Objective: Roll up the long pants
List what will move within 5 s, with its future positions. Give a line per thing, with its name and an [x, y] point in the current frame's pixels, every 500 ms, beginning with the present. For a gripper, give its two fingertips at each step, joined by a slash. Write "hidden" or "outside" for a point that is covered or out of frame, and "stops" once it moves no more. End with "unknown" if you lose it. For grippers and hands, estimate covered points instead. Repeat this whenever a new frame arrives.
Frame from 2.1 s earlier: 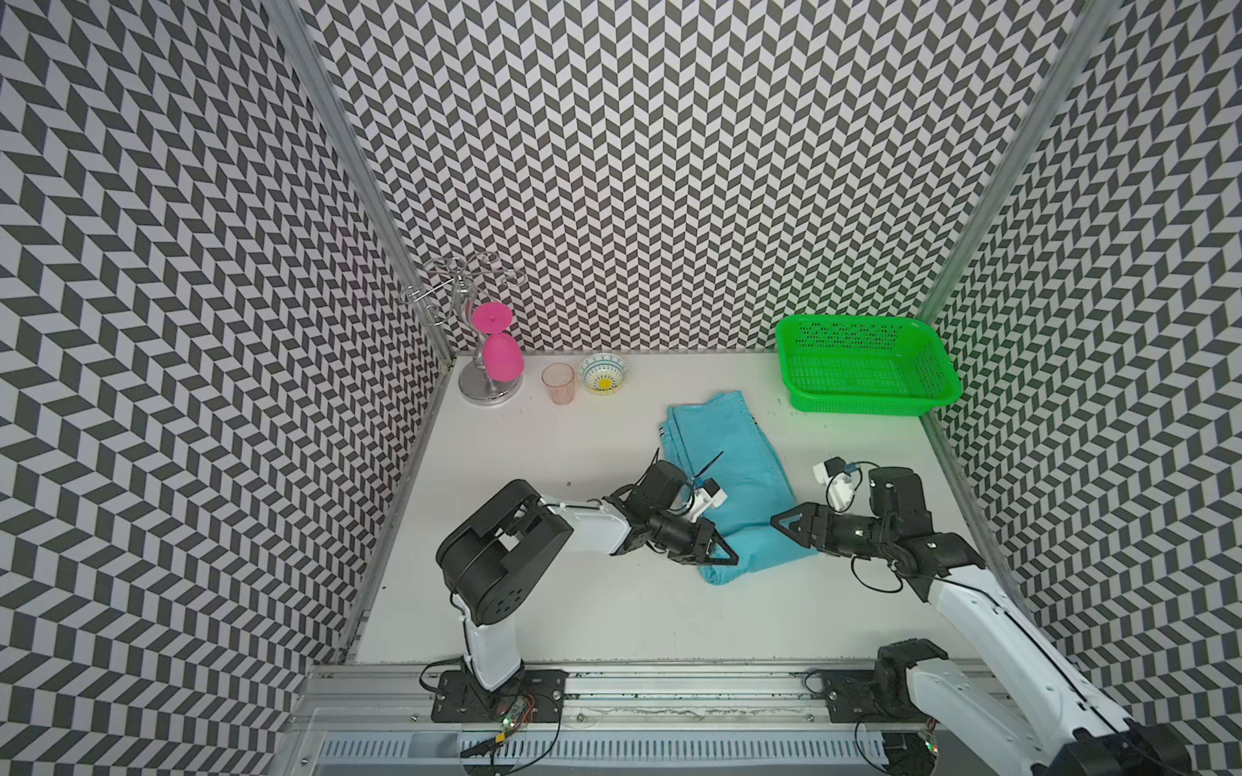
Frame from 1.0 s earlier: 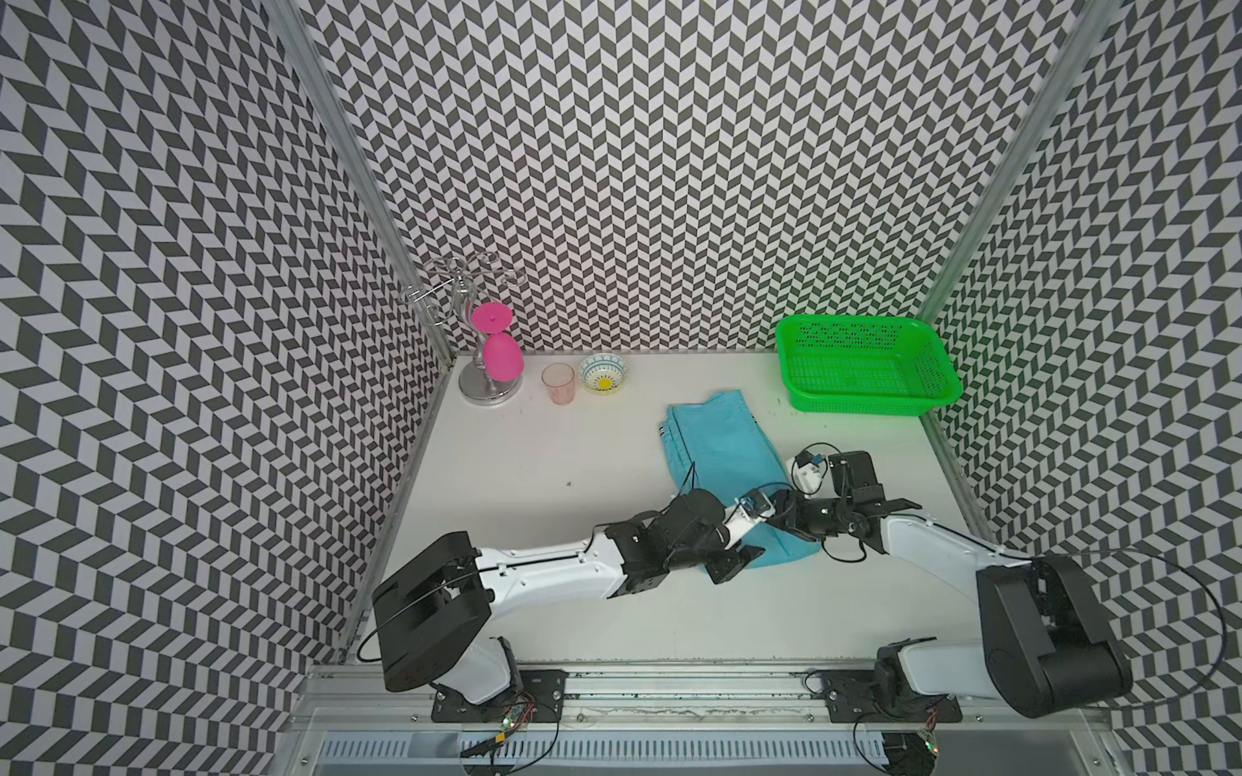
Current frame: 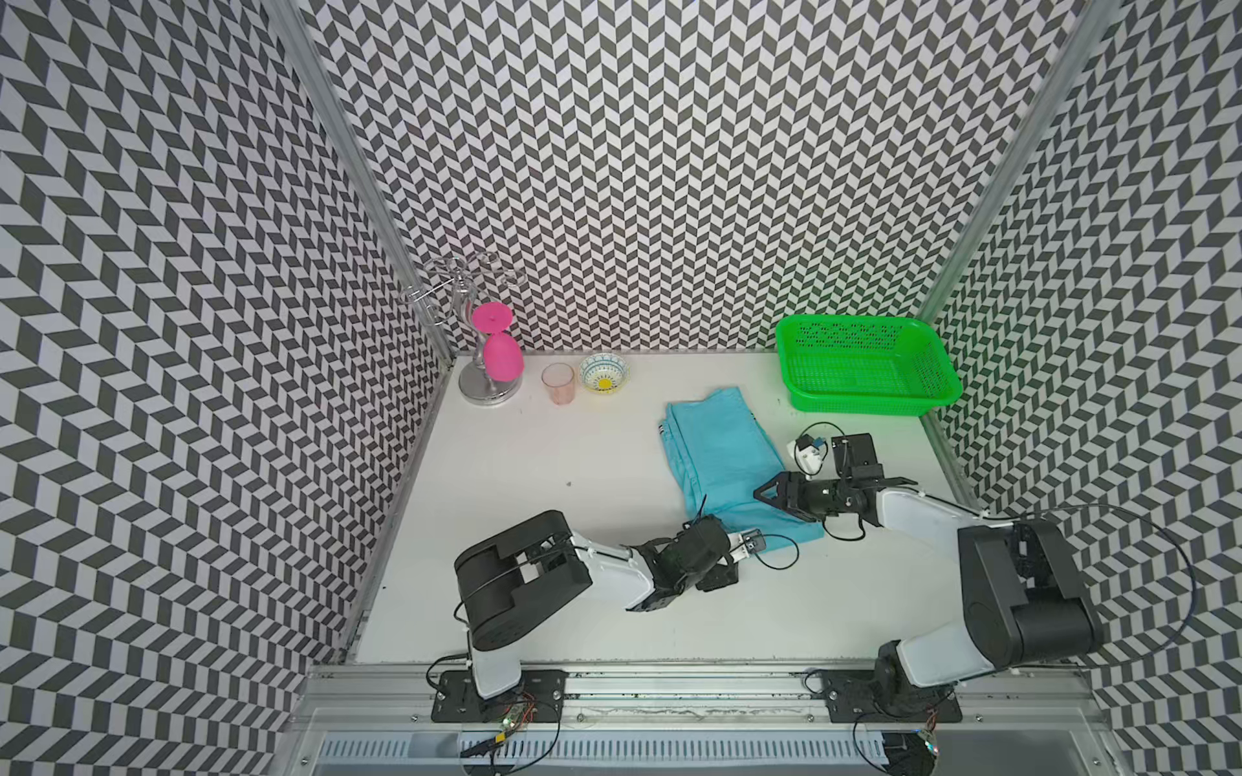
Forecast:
teal long pants: [732, 469] [734, 484] [736, 499] [737, 512] [733, 507] [730, 497] [726, 479] [724, 476] [731, 483] [740, 517] [728, 513]
left gripper: [741, 541]/[736, 547] [741, 551]/[736, 557] [740, 562]/[736, 566] [739, 570]/[735, 573] [738, 563]/[734, 567] [743, 552]/[739, 556] [733, 528]/[729, 533] [739, 522]/[735, 528] [741, 525]/[737, 529] [739, 556]/[735, 562] [732, 552]/[728, 557]
right gripper: [753, 491]/[755, 497] [760, 496]/[762, 502] [767, 502]/[768, 507] [771, 508]/[773, 513] [762, 516]/[763, 522] [753, 518]/[755, 524] [747, 501]/[748, 507] [743, 493]/[745, 499] [760, 480]/[762, 486] [762, 490]/[764, 496] [742, 513]/[744, 519]

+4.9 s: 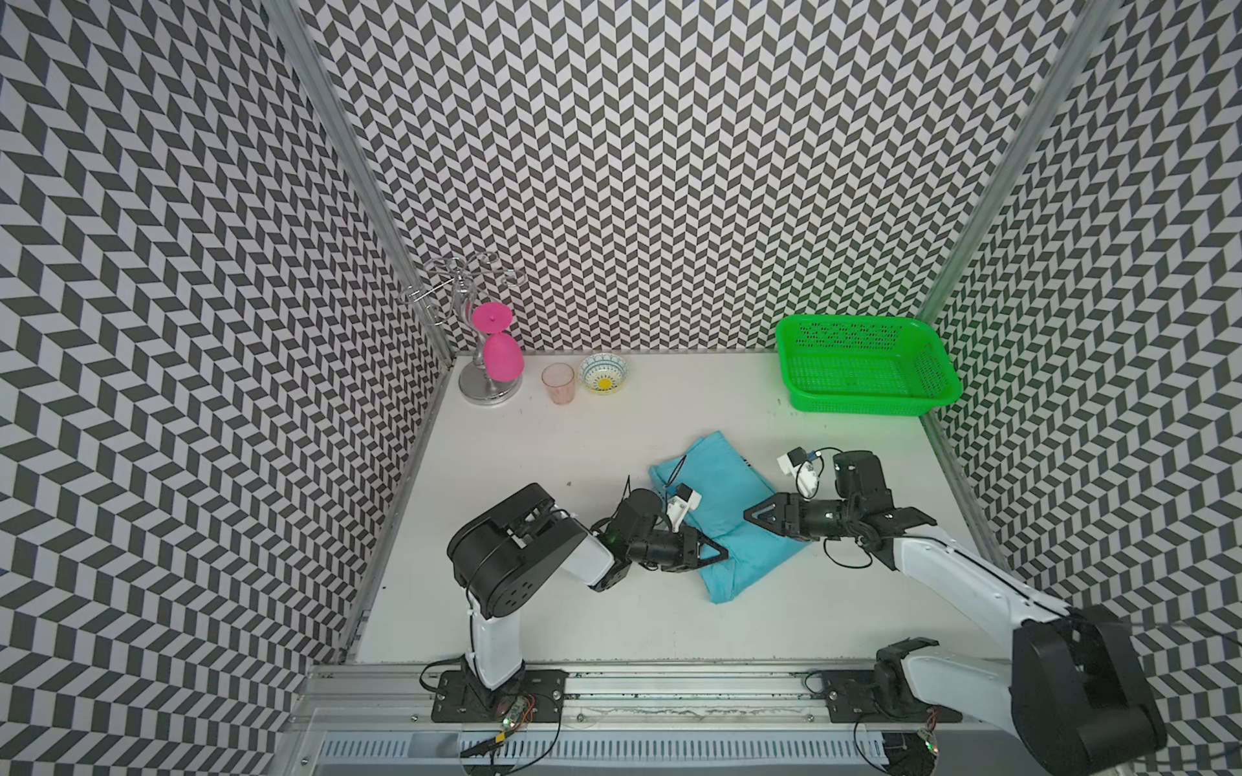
left gripper: [730, 553]/[726, 559] [739, 547]/[736, 551] [748, 571]/[743, 575] [738, 563]/[732, 567] [736, 559]/[730, 563] [752, 555]/[746, 561] [737, 553]/[733, 559] [723, 553]/[719, 559] [725, 547]/[721, 553] [723, 542]/[719, 548] [737, 557]/[732, 561]
right gripper: [743, 512]/[745, 518] [737, 518]/[739, 524] [736, 518]/[738, 524] [736, 518]/[737, 524] [742, 510]/[744, 516] [768, 465]/[770, 471] [763, 478]/[765, 484] [734, 495]/[736, 501] [721, 501]/[723, 507] [714, 503]/[716, 509] [711, 504]/[713, 510]

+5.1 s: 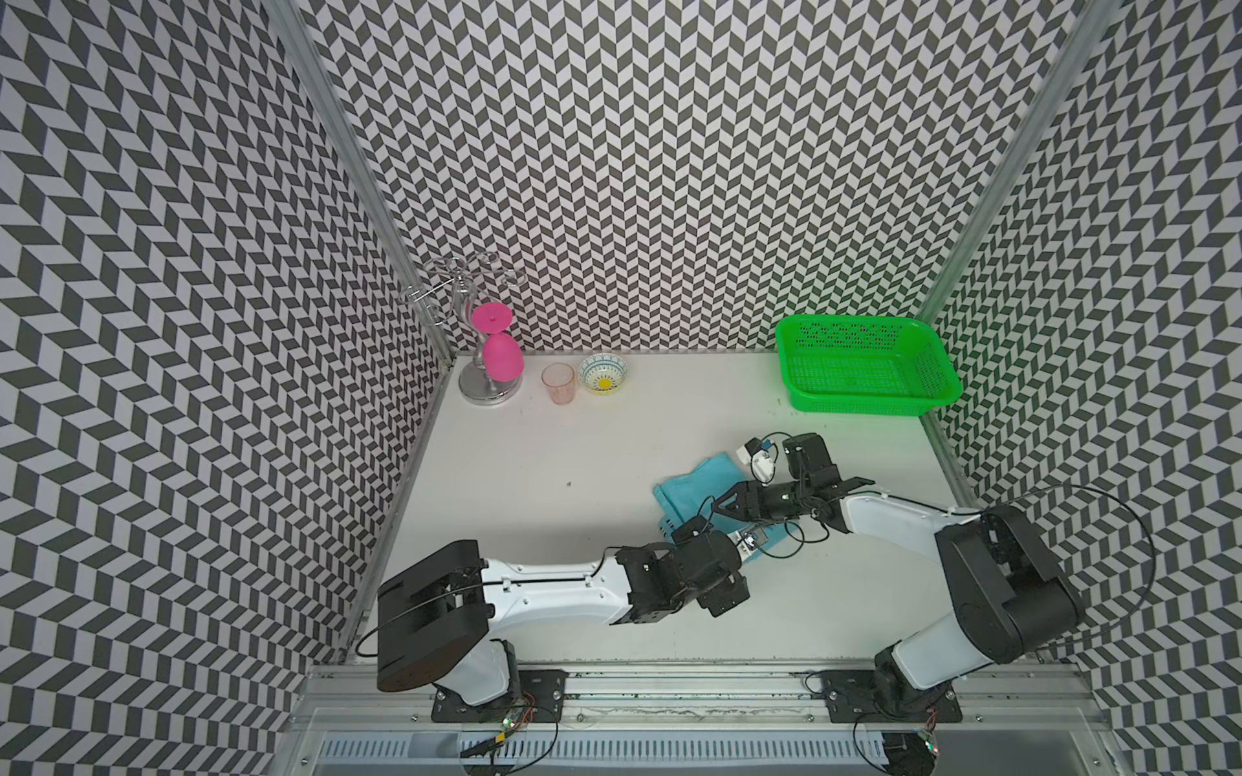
teal long pants: [720, 506] [721, 505] [732, 504] [760, 515] [784, 549] [786, 551] [787, 551] [788, 552] [787, 552] [789, 535] [798, 487]
left gripper: [739, 559]/[734, 563] [728, 553]/[722, 557] [729, 550]/[723, 554] [750, 555]/[745, 561] [773, 575]/[769, 579] [774, 578]/[770, 582] [775, 579]/[771, 583] [778, 581]/[774, 585] [784, 581]/[780, 585] [773, 564]/[769, 567] [728, 514]/[724, 518]
right gripper: [710, 504]/[712, 510] [710, 504]/[712, 510] [719, 496]/[721, 502] [752, 477]/[754, 483] [777, 494]/[778, 499] [802, 511]/[836, 555] [801, 538]/[826, 580] [792, 548]/[816, 590] [786, 546]/[812, 585] [786, 528]/[811, 560] [800, 481]/[815, 506]

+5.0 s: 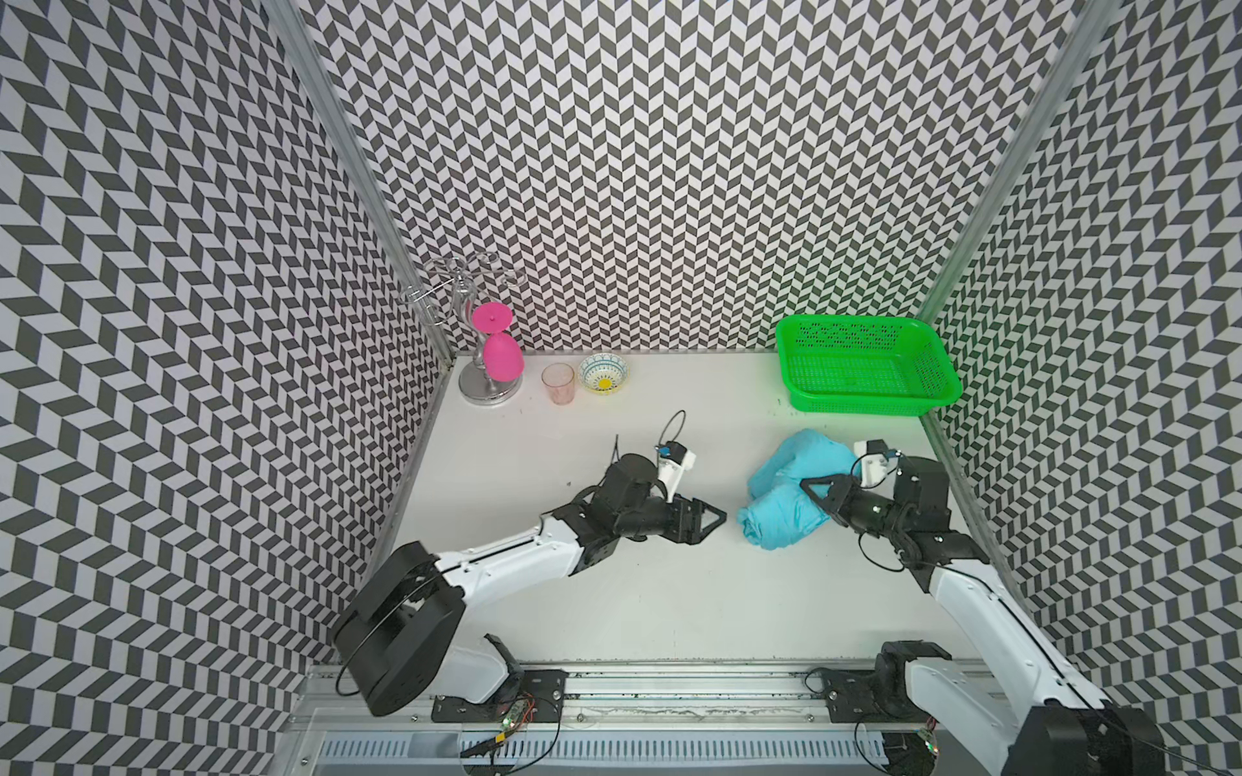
teal long pants: [798, 487] [828, 384] [844, 334] [841, 346] [845, 363] [851, 366] [868, 373] [874, 379] stops
left gripper: [728, 514]/[724, 518] [699, 519]/[695, 523] [701, 532]/[697, 537] [702, 533]/[699, 539] [702, 531]/[698, 537] [698, 525]/[695, 531] [696, 520]/[692, 526] [693, 521]/[689, 527] [691, 519]/[687, 525] [602, 462]/[626, 464] [488, 430]/[542, 424]
right gripper: [800, 481]/[815, 506] [832, 382]/[844, 405] [846, 330]/[856, 355] [844, 344]/[854, 370] [846, 360]/[856, 387] [850, 354]/[864, 391] [877, 357]/[896, 397] [880, 358]/[903, 404] [885, 363]/[907, 405] [867, 394]/[904, 420] [841, 430]/[896, 440]

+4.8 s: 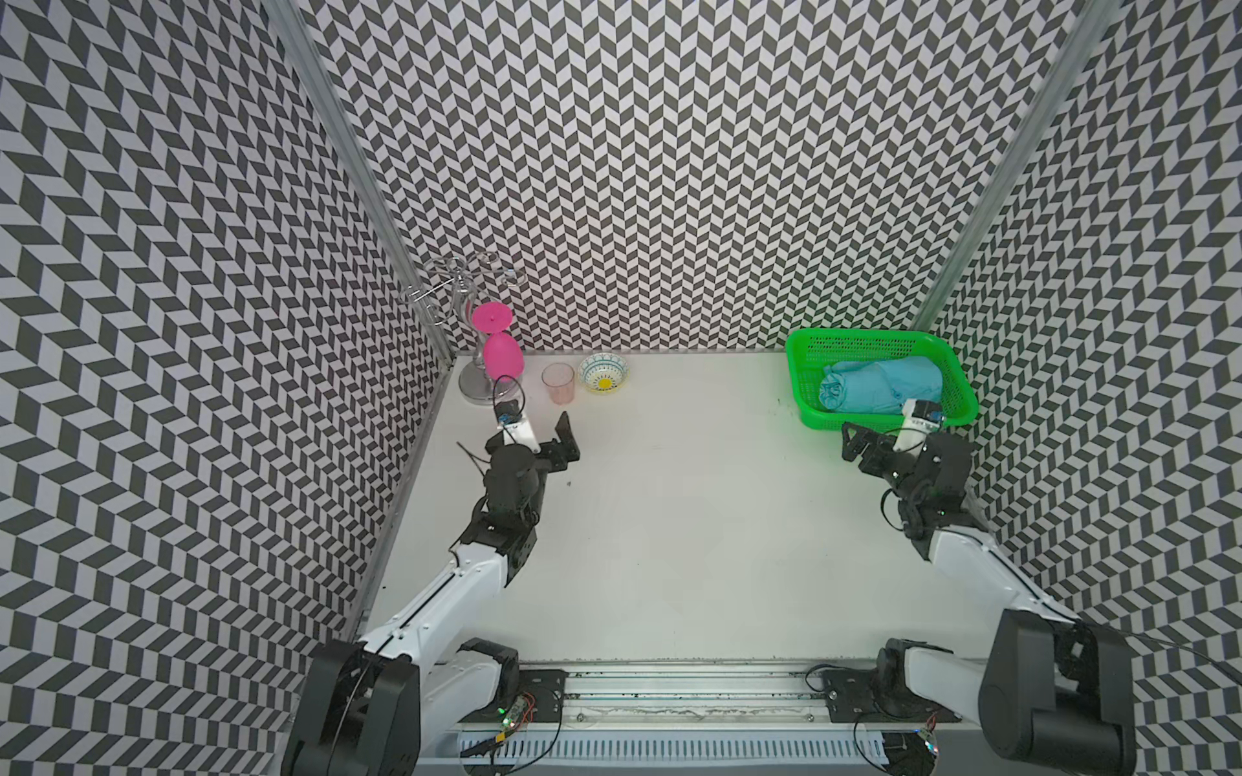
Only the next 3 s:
left gripper: [508, 413]/[565, 409] [458, 456]/[508, 446] [468, 448]/[526, 442] [479, 445]/[536, 441] [485, 442]/[541, 440] stops
right gripper: [846, 421]/[900, 433] [833, 442]/[889, 450] [819, 440]/[877, 444] stops

